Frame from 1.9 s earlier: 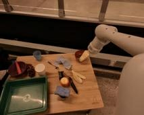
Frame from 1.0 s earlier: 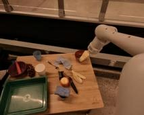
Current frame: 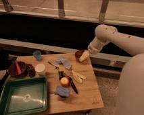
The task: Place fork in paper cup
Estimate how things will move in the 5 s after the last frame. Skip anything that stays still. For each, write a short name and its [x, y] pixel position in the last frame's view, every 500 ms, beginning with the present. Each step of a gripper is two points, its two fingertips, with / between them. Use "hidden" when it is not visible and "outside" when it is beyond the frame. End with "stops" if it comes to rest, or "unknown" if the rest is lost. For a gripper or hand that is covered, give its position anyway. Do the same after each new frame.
robot's right gripper: [83, 60]/[94, 56] [81, 59]/[92, 54] [67, 57]/[77, 50] [56, 55]/[65, 47] [56, 55]/[65, 48] [53, 64]/[62, 56] [47, 66]/[56, 59] [47, 66]/[56, 59] [48, 66]/[57, 58] [50, 66]/[60, 58] [49, 68]/[58, 61]

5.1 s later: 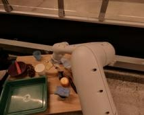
metal fork: [54, 65] [54, 65] [54, 65] [53, 65] [52, 67] [50, 67] [49, 62] [49, 59] [46, 58] [44, 59] [43, 62]
white paper cup: [40, 70] [38, 70] [37, 70] stops
robot's right gripper: [49, 68]/[58, 61] [46, 69]/[55, 62] [45, 70]/[53, 63] [48, 69]/[52, 65] [49, 68]/[49, 67] [51, 66]/[51, 65] [50, 60]/[51, 60] [50, 58]/[51, 57] [48, 56]/[48, 55] [45, 57]/[45, 57] [44, 60]/[44, 60]

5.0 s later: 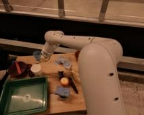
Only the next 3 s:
metal fork: [43, 62] [41, 65] [39, 65] [38, 66] [38, 67] [38, 68] [37, 69]
robot's right gripper: [44, 60]/[44, 60] [42, 64]/[42, 64] [39, 65]/[40, 64] [38, 65]/[38, 65] [39, 67]/[39, 66] [37, 70]/[41, 64] [37, 70]/[41, 62]

